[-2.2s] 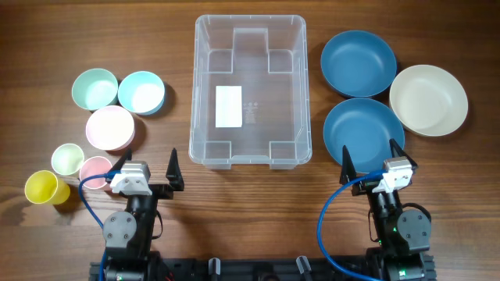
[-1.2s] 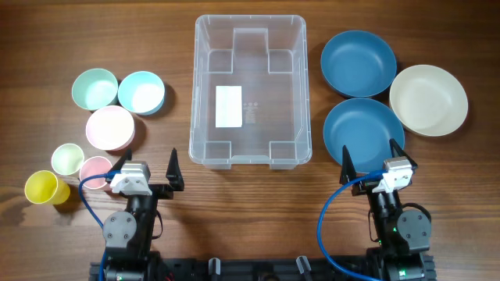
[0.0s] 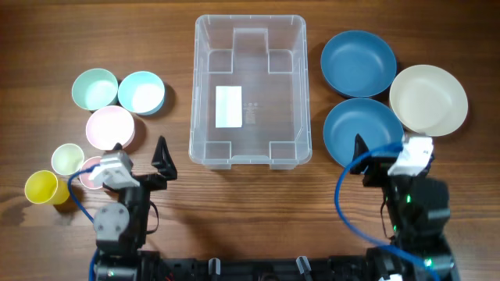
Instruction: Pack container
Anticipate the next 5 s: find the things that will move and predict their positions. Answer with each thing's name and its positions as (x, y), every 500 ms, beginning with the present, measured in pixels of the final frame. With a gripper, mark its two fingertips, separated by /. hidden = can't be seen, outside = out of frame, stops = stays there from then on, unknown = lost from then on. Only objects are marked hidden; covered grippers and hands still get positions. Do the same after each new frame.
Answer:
large dark blue bowl: (364, 135) (364, 135) (364, 135) (364, 135) (363, 134) (360, 130) (319, 105) (278, 81) (245, 67) (246, 78) (247, 80)
robot's left gripper: (121, 144)/(161, 138) (118, 101)/(161, 90) (121, 83)/(164, 72) (122, 83)/(164, 72) (122, 83)/(164, 72) (122, 83)/(164, 72) (122, 83)/(164, 72) (112, 85)/(154, 71) (109, 88)/(150, 72) stops
robot's right gripper: (359, 136)/(403, 137) (361, 102)/(399, 114) (380, 129)/(409, 155) (378, 146)/(400, 165) (387, 153)/(393, 159) (389, 154)/(389, 154) (419, 113)/(419, 114) (325, 54)/(325, 54) (283, 63)/(284, 63) (283, 49)/(299, 51) (379, 43)/(398, 61)

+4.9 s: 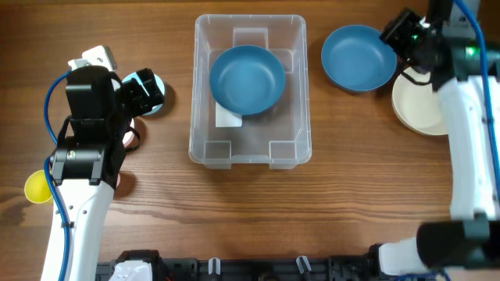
large dark blue bowl: (359, 59) (359, 59) (351, 59) (342, 60) (335, 47) (309, 27) (242, 62) (247, 79) stops
robot's right gripper: (387, 29)/(407, 47) (350, 80)/(366, 97) (348, 84)/(359, 98) (353, 92)/(353, 92) (376, 68)/(376, 68) (324, 45)/(324, 45) (279, 67)/(279, 67) (361, 31)/(390, 49) (430, 102)/(448, 137) (410, 119)/(427, 151) (418, 128)/(421, 136)

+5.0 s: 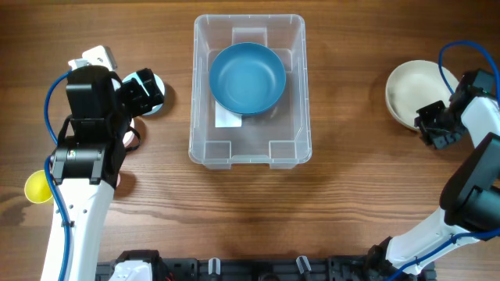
large cream bowl: (424, 95) (402, 98) (355, 53) (305, 43) (257, 72) (247, 78) stops
robot's left gripper: (109, 89)/(150, 73) (109, 89)/(150, 73) (109, 89)/(150, 73) (109, 89)/(150, 74) (110, 91)/(151, 76) (105, 88)/(146, 71) (126, 92)/(161, 77) (134, 91)/(168, 76) (99, 66)/(137, 46) stops
robot's right gripper: (418, 128)/(421, 136) (417, 132)/(417, 132) (415, 67)/(415, 67) (301, 55)/(302, 55) (283, 61)/(296, 63) (364, 54)/(405, 69) (377, 61)/(418, 77) (362, 67)/(362, 67) (249, 108)/(249, 108) (231, 110)/(232, 110) (237, 108)/(237, 108)

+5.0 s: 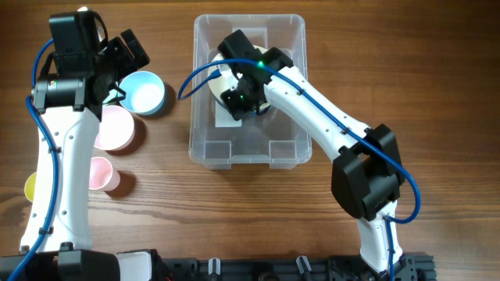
large cream bowl: (247, 78) (247, 75) (247, 73) (247, 73) (247, 68) stops
small light blue bowl: (141, 93) (141, 93) (141, 93) (141, 93) (141, 93) (141, 93) (142, 94) (143, 97) (152, 87) (200, 76) (264, 116)
small pink bowl: (110, 128) (110, 128) (110, 128) (110, 128) (110, 128) (110, 128) (110, 128) (108, 131) (103, 136) stops
robot's left gripper: (99, 66)/(137, 46) (99, 66)/(137, 46) (99, 66)/(137, 46) (99, 66)/(137, 45) (99, 66)/(137, 45) (107, 68)/(145, 48) (144, 96)/(175, 78) (161, 98)/(171, 93) (162, 79)/(162, 79) (242, 66)/(242, 66) (282, 116)/(282, 116)
robot's right gripper: (237, 108)/(237, 107) (238, 109)/(238, 109) (243, 116)/(244, 116) (251, 128)/(251, 128) (249, 112)/(250, 112) (303, 57)/(334, 54) (365, 72)/(394, 78) (365, 75)/(392, 81) (366, 75)/(392, 80) (373, 82)/(398, 89) (382, 85)/(407, 93)

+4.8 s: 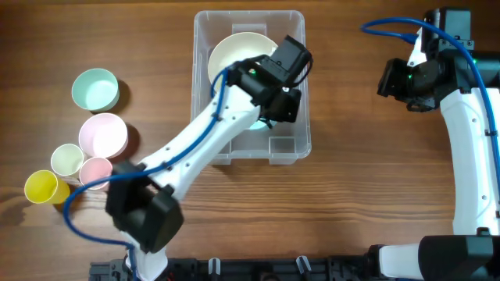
small light blue bowl: (259, 108) (272, 131) (280, 127) stops
small pink bowl: (103, 136) (103, 136) (103, 136) (103, 136) (105, 137) (108, 138) (156, 131) (235, 118) (273, 120) (279, 126) (280, 125)
robot's left gripper: (281, 108)/(281, 108) (290, 125)/(296, 124) (204, 71)/(246, 57) (96, 120)/(125, 94) (115, 134)/(137, 117) (129, 127)/(129, 127) (163, 107)/(163, 107) (268, 83)/(268, 83) (294, 113)/(294, 113) (266, 112)/(290, 104) (272, 88)/(272, 88)

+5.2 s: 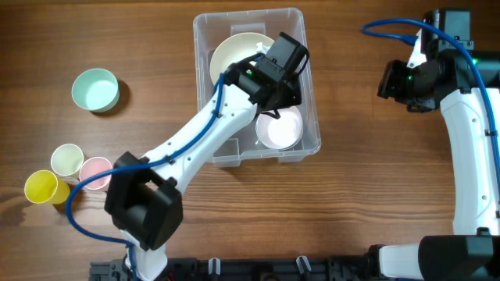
small mint green bowl: (95, 90) (95, 90) (95, 90) (95, 90) hidden (96, 90) (96, 91) (121, 79) (150, 74) (197, 92) (245, 111)
robot's left gripper: (287, 95)/(287, 95) (292, 101)/(292, 101) (292, 109)/(292, 109) (275, 88)/(284, 88) (90, 53)/(107, 39) (97, 85)/(113, 70) (107, 87)/(119, 77) (128, 79)/(128, 79) (208, 65)/(208, 65) (295, 107)/(295, 107) (280, 115)/(314, 117)
robot's right gripper: (382, 87)/(406, 94) (382, 87)/(406, 94) (382, 87)/(406, 95) (382, 87)/(406, 95) (380, 87)/(408, 96) (379, 89)/(409, 98) (379, 89)/(409, 98) (379, 89)/(409, 98) (389, 91)/(420, 102) (408, 93)/(437, 108) (408, 93)/(437, 108)

